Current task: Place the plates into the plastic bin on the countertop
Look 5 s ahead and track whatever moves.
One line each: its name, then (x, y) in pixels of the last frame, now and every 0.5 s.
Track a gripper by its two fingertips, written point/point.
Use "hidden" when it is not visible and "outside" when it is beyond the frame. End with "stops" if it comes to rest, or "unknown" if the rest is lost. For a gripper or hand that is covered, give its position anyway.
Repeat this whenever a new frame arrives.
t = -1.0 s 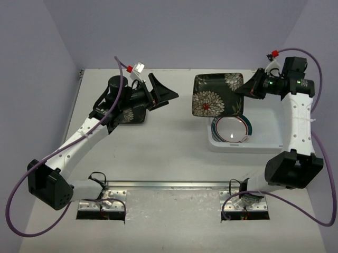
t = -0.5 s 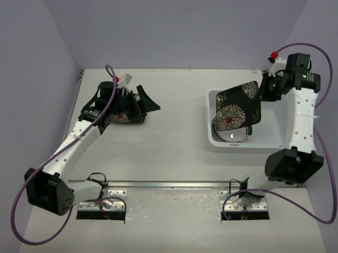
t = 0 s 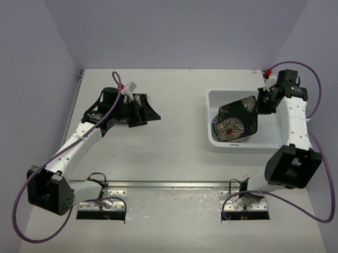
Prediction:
black square floral plate: (238, 119) (232, 117) (232, 122) (232, 125) stops
black square floral plate: (128, 109) (128, 109) (128, 109) (128, 109) (129, 108) (130, 108) (130, 108) (137, 108) (151, 112) (177, 113) (178, 105)
robot's left gripper: (148, 121)/(160, 118) (149, 122)/(161, 119) (149, 123)/(161, 120) (145, 124)/(158, 121) (106, 99)/(123, 93) (101, 109)/(115, 104) (112, 107)/(122, 102) (124, 107)/(124, 107) (134, 111)/(134, 111) (157, 111)/(157, 111) (159, 108)/(159, 108)
robot's right gripper: (253, 112)/(253, 112) (248, 111)/(248, 111) (246, 113)/(251, 114) (248, 105)/(260, 108) (208, 97)/(222, 100) (200, 112)/(201, 110) (201, 112)/(201, 108) (200, 113)/(201, 108) (197, 98)/(205, 100) (194, 99)/(199, 102) (195, 106)/(197, 107)

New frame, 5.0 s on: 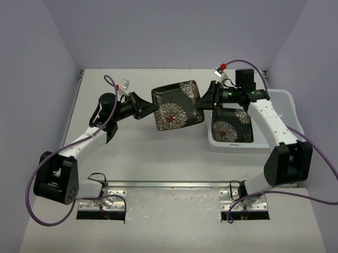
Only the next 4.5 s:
black square floral plate: (178, 105) (191, 103) (224, 106) (239, 110) (234, 115) (236, 116) (236, 121) (233, 125) stops
robot's left gripper: (159, 108)/(159, 108) (157, 95)/(164, 90) (139, 117)/(151, 110) (140, 126)/(152, 121) (143, 129)/(154, 125) (143, 129)/(154, 126) (143, 130)/(154, 126) (140, 121)/(153, 118) (116, 78)/(135, 76) (101, 110)/(122, 108)
robot's right gripper: (195, 106)/(197, 107) (202, 101)/(202, 101) (250, 106)/(250, 106) (255, 110)/(255, 110) (250, 116)/(250, 116) (249, 115)/(253, 116) (246, 115)/(257, 118) (242, 107)/(259, 112) (236, 104)/(255, 107) (237, 128)/(258, 129)

